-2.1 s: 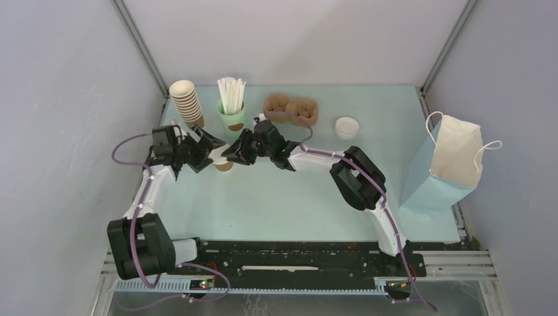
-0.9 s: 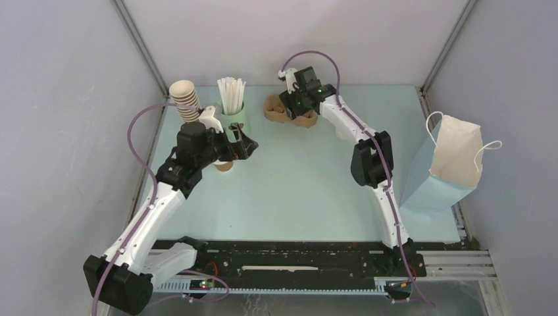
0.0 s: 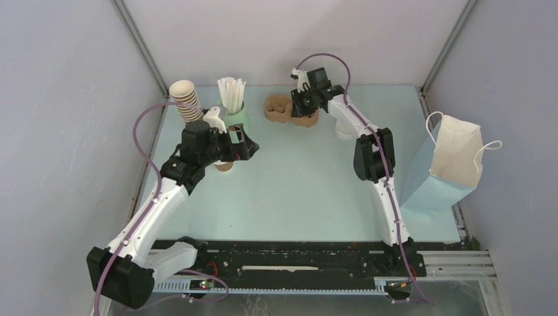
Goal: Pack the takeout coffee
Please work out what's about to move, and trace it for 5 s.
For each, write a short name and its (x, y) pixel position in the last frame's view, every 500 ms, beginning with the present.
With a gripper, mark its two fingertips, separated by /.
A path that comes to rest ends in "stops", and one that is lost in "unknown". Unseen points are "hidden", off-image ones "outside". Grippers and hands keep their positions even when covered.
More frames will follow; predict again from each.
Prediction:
brown pulp cup carrier: (291, 109) (291, 109) (294, 109) (290, 113) (290, 114) (294, 118) (293, 165) (293, 205) (294, 226) (293, 229) (292, 231)
robot's left gripper: (236, 147)/(257, 146) (236, 147)/(257, 146) (236, 147)/(257, 146) (236, 147)/(257, 146) (235, 146)/(257, 145) (233, 145)/(254, 144) (236, 152)/(255, 149) (257, 173)/(264, 194) (292, 205)/(284, 229) (302, 219)/(291, 238) (301, 224)/(293, 241)
robot's right gripper: (293, 116)/(297, 114) (294, 114)/(295, 113) (296, 110)/(297, 110) (291, 116)/(291, 116) (292, 111)/(292, 111) (300, 119)/(300, 119) (296, 176)/(296, 176) (310, 207)/(310, 207) (313, 226)/(313, 226) stops

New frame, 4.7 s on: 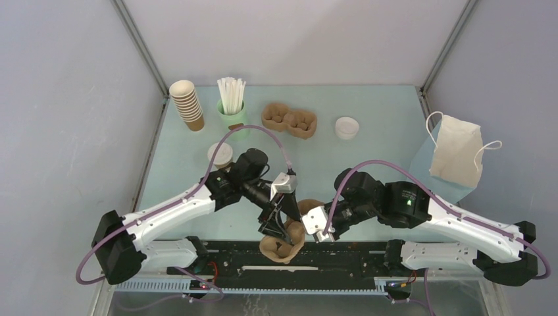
brown pulp cup carrier: (293, 230) (292, 232) (291, 231) (292, 230) (290, 223) (275, 197) (262, 177) (262, 174) (262, 174) (259, 173) (246, 180)
light blue paper bag: (443, 168) (443, 168) (443, 168) (443, 168) (443, 168) (443, 168) (443, 168) (443, 168) (438, 167) (413, 159) (345, 182)
robot's left gripper: (301, 223)/(291, 241) (302, 225)/(294, 241) (305, 223)/(296, 242) (304, 226)/(299, 238) (302, 222)/(299, 233) (280, 187)/(283, 201) (264, 167)/(271, 180) (264, 164)/(272, 176) (266, 165)/(274, 177) (262, 164)/(271, 175) (243, 168)/(253, 177)
robot's right gripper: (311, 228)/(311, 228) (310, 228)/(310, 228) (310, 229)/(310, 229) (309, 227)/(309, 227) (312, 231)/(307, 216) (365, 144)/(397, 134) (474, 117)/(507, 136) (478, 144)/(503, 165) (477, 139)/(498, 156) (463, 134)/(463, 134) (311, 157)/(311, 157)

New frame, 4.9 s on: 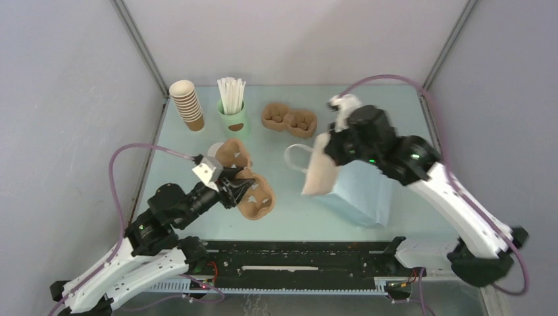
brown pulp cup carrier: (245, 179) (251, 187) (277, 192) (283, 200) (286, 201) (292, 193) (295, 191) (295, 189) (290, 187) (286, 190) (294, 188)
light blue paper bag: (348, 182) (325, 189) (326, 190) (327, 192) (326, 193) (326, 192) (327, 191) (326, 190) (322, 190) (317, 190) (320, 185)
robot's left gripper: (246, 169)/(255, 178) (254, 175)/(261, 185) (280, 179)/(284, 190) (282, 192)/(283, 200) (290, 195)/(290, 201) (294, 182)/(297, 187) (296, 183)/(300, 189) (297, 179)/(302, 184) (293, 178)/(299, 184) (286, 184)/(291, 190) (292, 180)/(299, 185)
robot's right gripper: (325, 150)/(325, 150) (286, 170)/(286, 170) (296, 177)/(296, 177) (302, 173)/(302, 173) (302, 174)/(302, 174) (301, 176)/(301, 176) (301, 175)/(301, 175) (300, 174)/(300, 174) (291, 169)/(291, 169) (279, 168)/(279, 168) (289, 166)/(289, 166)

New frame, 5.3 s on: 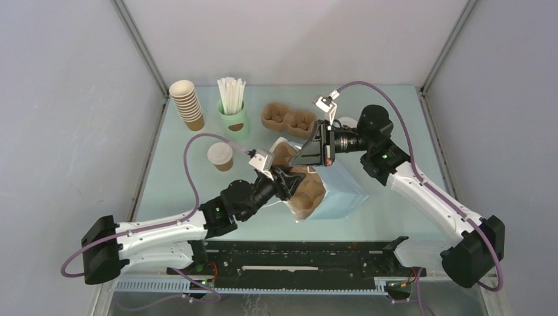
brown pulp cup carrier: (298, 179) (303, 181) (316, 176) (330, 171) (339, 168) (337, 169) (330, 171) (325, 171) (326, 171) (324, 175) (323, 175)
light blue paper bag: (320, 180) (320, 182) (327, 176) (334, 172) (337, 169) (336, 170) (333, 171) (330, 171) (333, 171) (331, 173) (329, 173)
robot's left gripper: (295, 168)/(304, 173) (297, 172)/(306, 177) (310, 167)/(319, 172) (325, 162)/(334, 167) (331, 156)/(340, 161) (322, 156)/(343, 166) (311, 152)/(334, 166) (276, 167)/(294, 168) (299, 187)/(301, 186) stops
robot's right gripper: (288, 163)/(288, 163) (300, 163)/(300, 163) (321, 154)/(321, 154) (343, 146)/(343, 146) (347, 145)/(347, 145) (347, 145)/(347, 145) (346, 146)/(346, 146) (344, 146)/(344, 146) (345, 146)/(345, 146) (354, 137)/(362, 140) (335, 168)/(353, 156)

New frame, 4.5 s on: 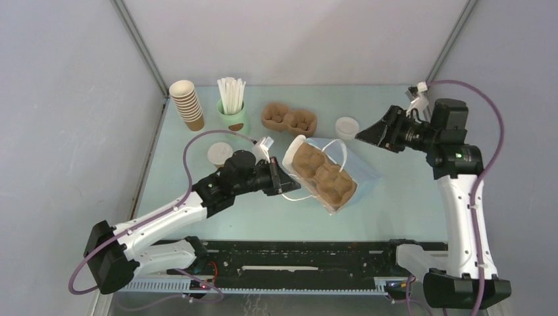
brown pulp cup carrier: (323, 175) (323, 175) (321, 175) (319, 175) (320, 173) (322, 170) hidden (313, 179) (313, 178) (313, 175) (301, 177)
light blue paper bag: (330, 173) (329, 173) (325, 173) (322, 173) (323, 171) (327, 169) (314, 172) (310, 178) (308, 179) (308, 176) (303, 173)
robot's left gripper: (300, 185)/(300, 185) (300, 187)/(300, 187) (300, 186)/(300, 186) (299, 187)/(299, 187) (300, 188)/(300, 188) (299, 191)/(299, 191) (292, 200)/(292, 200) (288, 201)/(288, 201) (286, 202)/(286, 202) (286, 198)/(286, 198) (284, 180)/(284, 180)
robot's right gripper: (356, 136)/(366, 139) (329, 172)/(347, 159) (296, 184)/(318, 186) (314, 172)/(333, 180) (317, 171)/(330, 177) (318, 167)/(332, 174) (287, 183)/(309, 178) (282, 206)/(300, 189) (322, 194)/(341, 175) (313, 182)/(329, 165) (319, 159)/(319, 159)

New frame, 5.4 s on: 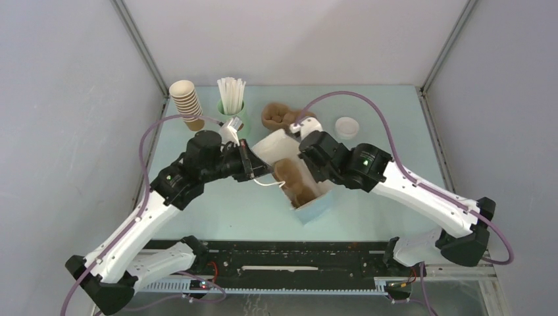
brown pulp cup carrier: (294, 182) (276, 187) (281, 179) (289, 170) (294, 162) (295, 172) (289, 192) (291, 178) (293, 164) stops
light blue paper bag: (294, 175) (277, 177) (275, 178) (280, 176) (287, 171) (292, 173) (292, 183) (290, 176) (288, 168) (286, 167) (283, 170)
robot's left gripper: (272, 169)/(272, 169) (267, 168)/(267, 168) (256, 164)/(256, 164) (269, 179)/(269, 179) (272, 182)/(272, 182) (277, 146)/(277, 146) (271, 171)/(271, 171) (264, 154)/(264, 154) (264, 151)/(264, 151) (268, 174)/(268, 174) (266, 177)/(266, 177)
robot's right gripper: (315, 165)/(315, 165) (301, 167)/(301, 167) (295, 164)/(295, 164) (298, 162)/(298, 162) (303, 161)/(303, 161) (319, 134)/(319, 134) (309, 183)/(309, 183) (309, 170)/(309, 170) (302, 162)/(302, 162) stops

